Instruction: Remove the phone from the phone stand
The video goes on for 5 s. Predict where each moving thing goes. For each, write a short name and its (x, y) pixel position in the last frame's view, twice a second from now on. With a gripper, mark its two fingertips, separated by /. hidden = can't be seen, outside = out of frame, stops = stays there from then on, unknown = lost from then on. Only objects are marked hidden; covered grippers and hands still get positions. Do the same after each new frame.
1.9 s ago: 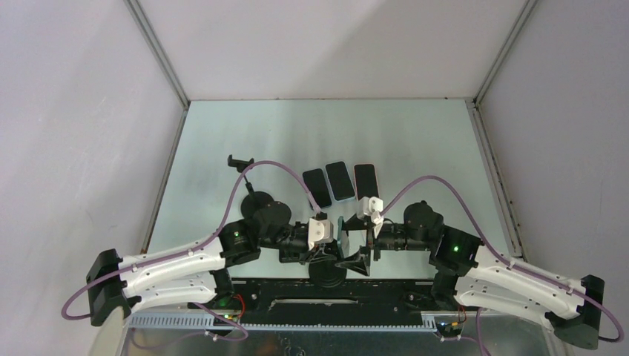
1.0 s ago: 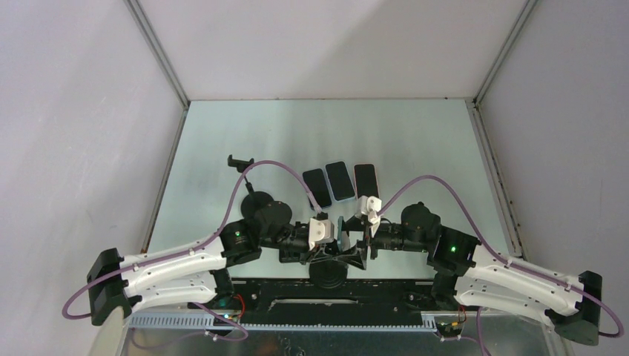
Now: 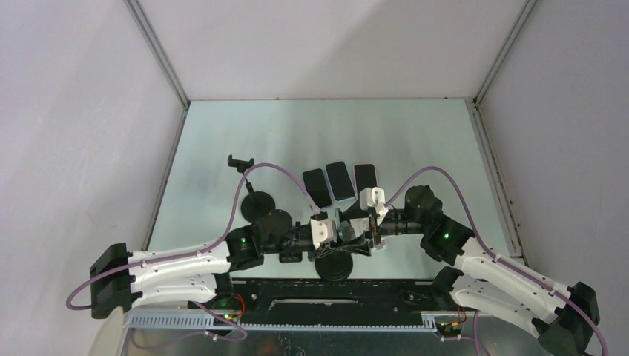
teal phone: (341, 228) (346, 235) (349, 240) (345, 238) (341, 237) (340, 236) (339, 236) (339, 234) (338, 232) (338, 235) (338, 238)
robot's left gripper: (346, 241)/(347, 247) (345, 248)/(346, 255) (345, 255)/(345, 260) (346, 249)/(345, 271) (342, 245)/(342, 265) (340, 236)/(343, 258) (340, 234)/(343, 259) (340, 232)/(343, 256) (342, 241)/(343, 250) (342, 228)/(345, 255) (344, 235)/(345, 254)
robot's right gripper: (337, 243)/(337, 217) (347, 252)/(343, 226) (346, 259)/(343, 233) (339, 257)/(340, 231) (336, 255)/(337, 229) (335, 256)/(336, 230) (334, 256)/(335, 230) (333, 254)/(334, 228) (333, 252)/(334, 226) (333, 256)/(333, 230) (333, 259)/(332, 233)

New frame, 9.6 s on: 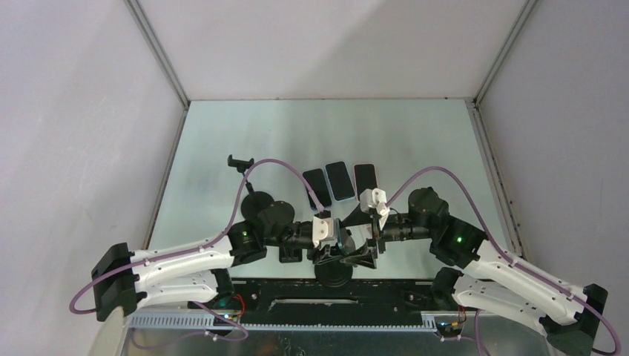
teal phone: (341, 238) (341, 238) (344, 236) (343, 234) (342, 231) (341, 234) (341, 234) (341, 233) (342, 231) (343, 224) (345, 216)
black round-base phone stand: (338, 260) (338, 259) (338, 258) (338, 257) (339, 256) (340, 259) (339, 257) (340, 255) (341, 252) (340, 248) (338, 243)
robot's left gripper: (347, 236)/(348, 255) (347, 236)/(348, 255) (348, 236)/(348, 256) (348, 229)/(350, 248) (348, 228)/(351, 247) (345, 243)/(344, 261) (346, 245)/(346, 260) (347, 243)/(347, 251) (349, 234)/(350, 257) (349, 237)/(350, 246) (349, 230)/(351, 238)
robot's right gripper: (340, 259)/(339, 226) (338, 257)/(338, 228) (340, 251)/(340, 226) (340, 241)/(337, 216) (343, 239)/(338, 215) (347, 256)/(338, 231) (340, 249)/(340, 223) (339, 246)/(340, 220) (338, 242)/(340, 217) (339, 242)/(341, 216) (346, 229)/(345, 204)

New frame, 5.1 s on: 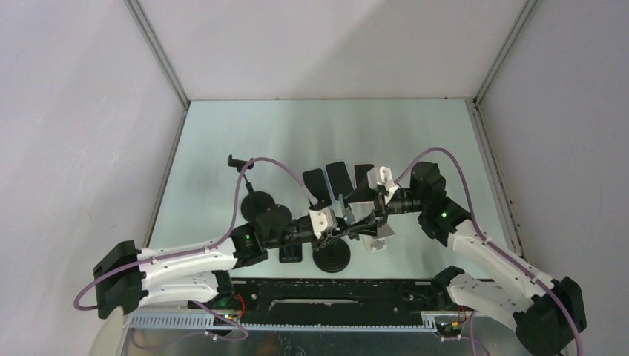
teal phone: (345, 213) (346, 215) (344, 220) (330, 228) (326, 232) (325, 234) (325, 234) (325, 233) (325, 230) (334, 205) (332, 202)
black round-base phone stand: (337, 242) (340, 244) (347, 247) (361, 250) (365, 251) (365, 251) (365, 251) (364, 251) (361, 252) (369, 242) (370, 230)
robot's left gripper: (348, 226)/(350, 234) (347, 224)/(350, 232) (359, 265)/(359, 265) (357, 261)/(357, 261) (322, 209)/(332, 231) (292, 195)/(312, 212) (289, 197)/(310, 214) (287, 197)/(309, 213) (287, 196)/(308, 212) (276, 185)/(299, 202) (261, 170)/(281, 194)
robot's right gripper: (343, 225)/(342, 201) (341, 221)/(338, 197) (351, 199)/(351, 193) (356, 209)/(356, 209) (348, 230)/(354, 217) (339, 244)/(348, 233) (348, 249)/(357, 239) (351, 248)/(356, 241) (349, 246)/(350, 244) (355, 231)/(357, 229) (365, 231)/(368, 228)

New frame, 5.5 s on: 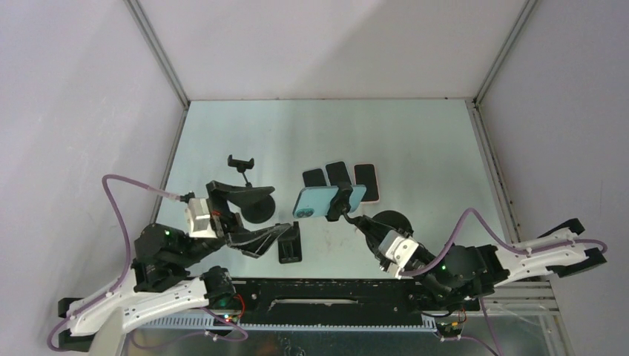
teal phone: (329, 201) (344, 199) (348, 224) (339, 227) (334, 227) (326, 223) (324, 223) (323, 223) (323, 221) (324, 222) (330, 228)
black round-base phone stand: (371, 219) (381, 222) (386, 248) (377, 251) (372, 251) (366, 250) (365, 250) (364, 250) (364, 249) (361, 251) (346, 261)
robot's left gripper: (275, 188)/(290, 221) (285, 186)/(302, 224) (321, 180)/(332, 224) (316, 200)/(318, 248) (316, 197)/(321, 244) (328, 200)/(329, 248) (326, 202)/(326, 251) (332, 202)/(330, 251) (333, 201)/(332, 250) (332, 199)/(332, 246) (336, 204)/(336, 240)
robot's right gripper: (359, 220)/(362, 216) (376, 218)/(379, 213) (376, 248)/(377, 242) (363, 238)/(364, 233) (362, 247)/(361, 242) (357, 246)/(356, 241) stops

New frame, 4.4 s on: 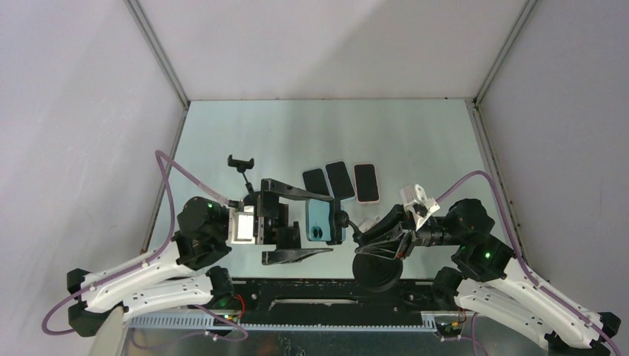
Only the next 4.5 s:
teal phone: (323, 220) (329, 227) (334, 233) (333, 234) (332, 235) (334, 233) (335, 231) (337, 223) (339, 216) (341, 215)
black round-base phone stand: (364, 249) (349, 259) (335, 268) (335, 269) (335, 269) (335, 265) (335, 260) (337, 252) (341, 246) (343, 243)
robot's left gripper: (332, 199)/(332, 247) (335, 204)/(335, 240) (345, 221)/(342, 253) (343, 223)/(340, 254) (343, 222)/(340, 254) (345, 222)/(342, 253) (345, 219)/(343, 249) (344, 214)/(345, 241) (349, 208)/(353, 233) (349, 206)/(356, 231)
robot's right gripper: (355, 245)/(354, 241) (355, 245)/(354, 240) (358, 255)/(359, 213) (350, 251)/(349, 220) (337, 254)/(338, 224) (337, 250)/(339, 224) (338, 239)/(339, 230) (340, 230)/(341, 221) (344, 222)/(346, 214) (346, 219)/(349, 213)

